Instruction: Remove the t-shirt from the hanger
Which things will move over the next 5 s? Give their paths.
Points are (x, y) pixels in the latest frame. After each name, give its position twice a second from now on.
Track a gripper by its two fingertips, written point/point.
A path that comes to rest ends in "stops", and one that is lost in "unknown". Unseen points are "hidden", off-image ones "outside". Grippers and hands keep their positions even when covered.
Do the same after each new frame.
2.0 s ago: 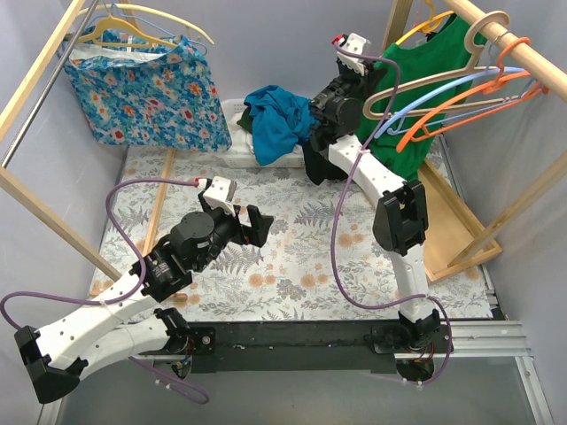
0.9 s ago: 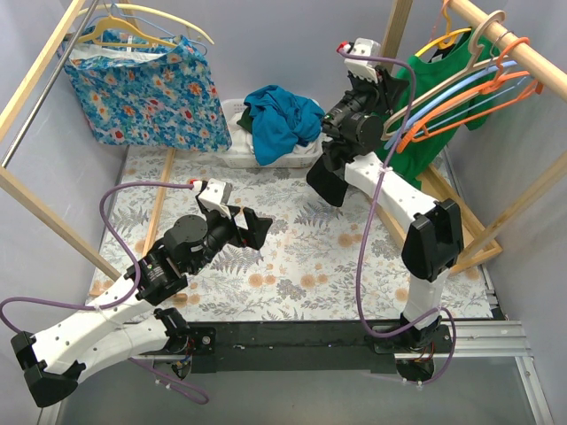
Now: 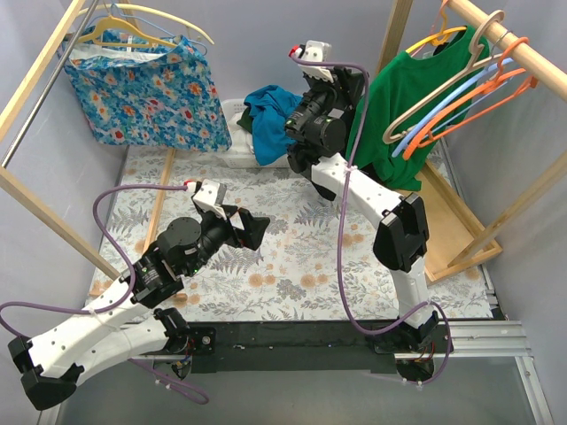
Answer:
black t-shirt with flower print: (350, 133) (350, 133) (356, 137) (362, 141) (367, 144) (372, 147) (376, 148) (378, 143) (381, 141) stops
green shirt on yellow hanger: (409, 106) (412, 104) (416, 103) (421, 102) (424, 100) (427, 99) (428, 98) (426, 103) (425, 107) (423, 110) (423, 112)
orange plastic hangers: (470, 104) (471, 106) (472, 107) (473, 108) (473, 108) (474, 107) (475, 106) (479, 102) (482, 100) (486, 99) (495, 98)
light blue plastic hanger: (455, 101) (456, 103) (457, 103) (457, 104) (458, 104) (460, 102) (463, 100) (468, 97) (473, 94) (479, 92) (488, 92)
beige plastic hanger: (447, 90) (447, 90) (447, 90) (448, 90) (449, 90) (453, 89) (456, 88) (462, 83) (468, 79) (474, 76) (478, 74)
robot's left gripper: (237, 207)/(269, 218) (237, 209)/(269, 219) (238, 209)/(269, 220) (239, 209)/(270, 220) (241, 209)/(273, 220) (242, 210)/(273, 220) (243, 210)/(274, 220) (247, 208)/(277, 219) (280, 182)/(311, 197) (330, 155)/(358, 176) (358, 140)/(381, 167)
robot's right gripper: (353, 69)/(369, 72) (373, 67)/(387, 73) (381, 85)/(393, 85) (392, 92)/(402, 90) (390, 67)/(398, 68) (385, 102)/(392, 103) (396, 100)/(406, 101) (410, 95)/(420, 97) (418, 109)/(429, 111) (433, 117)/(443, 119) (448, 121)/(456, 123)

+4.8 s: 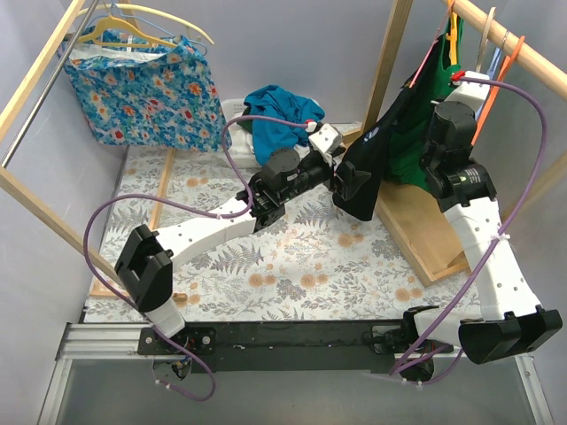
black t-shirt with flower print: (383, 142) (383, 142) (385, 135) (386, 130) (389, 129) (381, 129) (377, 138) (378, 145) (384, 152) (388, 158) (386, 158)
pink wire hanger: (429, 60) (429, 60) (430, 58) (431, 55) (431, 52) (431, 47) (431, 54) (431, 59) (436, 62) stops
robot's left gripper: (345, 149)/(369, 173) (376, 119)/(397, 144) (387, 123)/(396, 131) (385, 108)/(388, 110) (388, 104)/(391, 106) (381, 79)/(385, 82) (380, 96)/(384, 99) (372, 85)/(396, 102) (376, 89)/(400, 105) (377, 111)/(402, 131) (380, 97)/(407, 117)
robot's right gripper: (440, 119)/(448, 121) (448, 121)/(456, 124) (443, 126)/(451, 128) (441, 127)/(449, 130) (440, 129)/(448, 131) (439, 130)/(447, 132) (437, 130)/(445, 132) (435, 130)/(443, 132) (435, 133)/(443, 135) stops

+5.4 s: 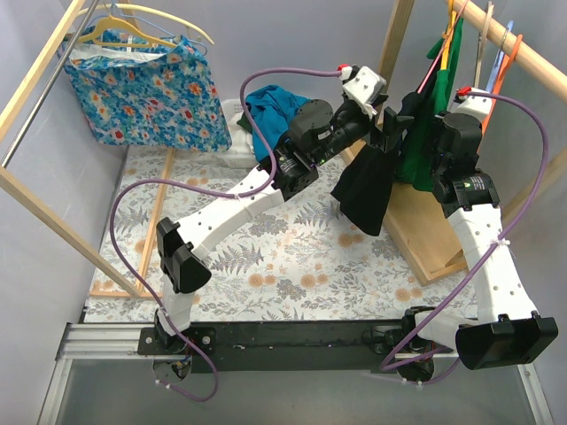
black t-shirt with flower print: (384, 158) (387, 157) (392, 154) (397, 151) (402, 147) (403, 150) (387, 162) (381, 167) stops
pink wire hanger: (438, 64) (439, 62) (443, 58) (445, 54) (447, 51) (448, 52) (441, 63) (437, 67) (439, 66) (437, 62) (435, 68)
robot's left gripper: (388, 97)/(412, 118) (392, 112)/(413, 129) (403, 113)/(405, 115) (422, 100)/(425, 102) (426, 80)/(429, 82) (427, 72)/(430, 75) (378, 91)/(407, 112) (383, 110)/(410, 130) (396, 122)/(398, 124) (397, 107)/(400, 108) (408, 84)/(411, 85)

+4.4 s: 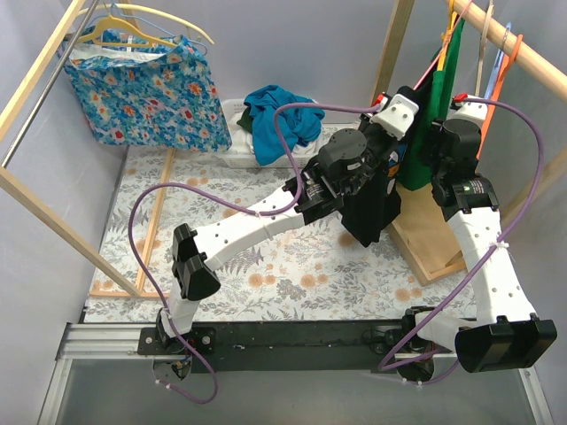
black t-shirt with flower print: (384, 166) (382, 165) (377, 165) (372, 175) (375, 182) (376, 182) (376, 179) stops
pink wire hanger: (438, 60) (436, 67) (432, 75) (427, 83) (430, 87) (430, 87) (429, 82) stops
green shirt on yellow hanger: (431, 108) (428, 108) (424, 109) (420, 114) (420, 115) (420, 115) (420, 112) (420, 109) stops
orange plastic hangers: (493, 99) (493, 101) (494, 105) (497, 115) (498, 120) (498, 117) (494, 109) (491, 106) stops
light blue plastic hanger: (487, 90) (486, 91) (486, 94) (485, 104) (482, 112) (485, 111) (482, 105) (480, 102) stops
beige plastic hanger: (478, 74) (479, 75) (478, 78) (468, 87) (461, 94) (459, 94) (459, 90) stops
wooden clothes rack: (462, 146) (461, 147) (458, 149) (455, 153) (454, 154) (453, 154) (452, 151) (452, 148) stops
robot's left gripper: (396, 113)/(398, 114) (406, 86)/(409, 87) (379, 119)/(382, 121) (355, 118)/(386, 137) (357, 124)/(388, 144) (358, 126)/(389, 146) (358, 127)/(390, 148) (358, 127)/(390, 148) (366, 132)/(392, 152) (367, 132)/(393, 153) (364, 120)/(397, 146)
robot's right gripper: (429, 142)/(439, 145) (428, 143)/(439, 145) (418, 144)/(442, 149) (421, 130)/(449, 135) (421, 124)/(447, 128) (418, 106)/(438, 110) (409, 90)/(426, 95) (406, 96)/(419, 100) (408, 96)/(408, 96) (411, 92)/(411, 92) (413, 115)/(425, 116)

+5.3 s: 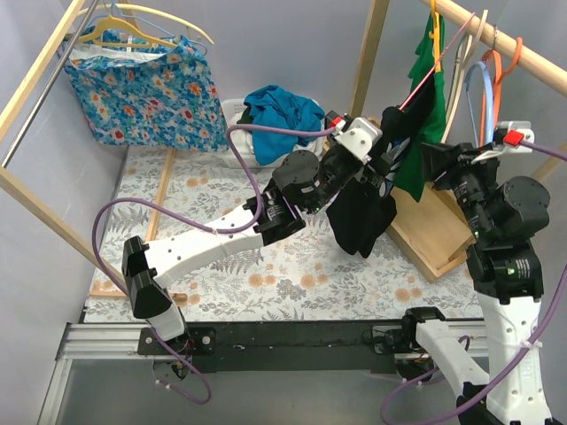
black t-shirt with flower print: (377, 175) (377, 175) (377, 175) (377, 174) (377, 172) (374, 165) (369, 154) (357, 151) (290, 193) (257, 219) (258, 237)
pink wire hanger: (427, 80) (427, 80) (427, 80) (426, 78) (425, 74) (418, 70) (404, 64) (380, 62) (288, 96) (250, 131) (258, 163)
green shirt on yellow hanger: (420, 106) (421, 105) (422, 104) (421, 104) (419, 104) (417, 106) (414, 108) (409, 110) (397, 107) (399, 103) (399, 103)
orange plastic hangers: (492, 104) (487, 106) (484, 106) (481, 106) (480, 106) (480, 107) (479, 108) (478, 110) (473, 107) (470, 102) (471, 100)
light blue plastic hanger: (478, 103) (465, 108) (459, 109) (458, 108) (457, 108) (457, 108) (457, 108) (457, 108) (454, 105) (447, 94) (447, 93)
beige plastic hanger: (457, 89) (455, 91) (454, 92) (453, 92) (452, 92) (451, 92) (450, 92) (448, 92) (446, 92) (438, 87) (437, 88)
robot's left gripper: (366, 118)/(398, 144) (385, 105)/(412, 125) (386, 128)/(396, 135) (389, 129)/(392, 130) (395, 112)/(398, 114) (400, 105)/(403, 107) (402, 91)/(405, 94) (332, 87)/(336, 89) (244, 143)/(248, 144) (217, 175)/(220, 175) (213, 199)/(216, 200)
robot's right gripper: (422, 142)/(436, 141) (402, 193)/(412, 194) (403, 196)/(413, 196) (405, 197)/(415, 197) (406, 197)/(415, 197) (405, 198)/(414, 198) (405, 198)/(414, 198) (403, 198)/(413, 198) (379, 191)/(391, 189) (306, 205)/(317, 197) (287, 202)/(301, 184)

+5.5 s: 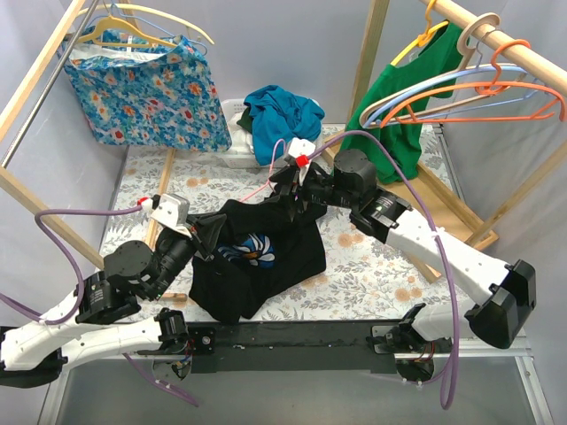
black t-shirt with flower print: (259, 253) (259, 253) (260, 252) (260, 252) (256, 245) (272, 243) (275, 244) (278, 247) (282, 250) (288, 254) (291, 255)
pink wire hanger: (266, 193) (268, 195) (269, 196) (269, 195) (278, 186) (296, 188) (304, 193) (312, 198) (312, 196) (297, 184) (291, 184)
orange plastic hangers: (473, 97) (472, 100) (470, 103) (471, 104) (472, 98) (471, 97) (471, 100) (471, 103) (470, 105) stops
robot's left gripper: (223, 212)/(226, 213) (228, 217)/(231, 218) (227, 215)/(229, 216) (227, 216)/(229, 217) (217, 215)/(225, 217) (205, 222)/(231, 228) (216, 218)/(218, 218) (199, 214)/(201, 214) (195, 212)/(197, 212) (213, 216)/(237, 218) (213, 221)/(247, 224)
robot's right gripper: (260, 201)/(269, 178) (272, 188)/(279, 165) (276, 200)/(281, 179) (265, 195)/(265, 189) (271, 186)/(271, 186) (297, 179)/(297, 179) (314, 189)/(314, 189) (331, 217)/(331, 217) (345, 208)/(345, 208) (332, 187)/(332, 187) (317, 178)/(317, 178)

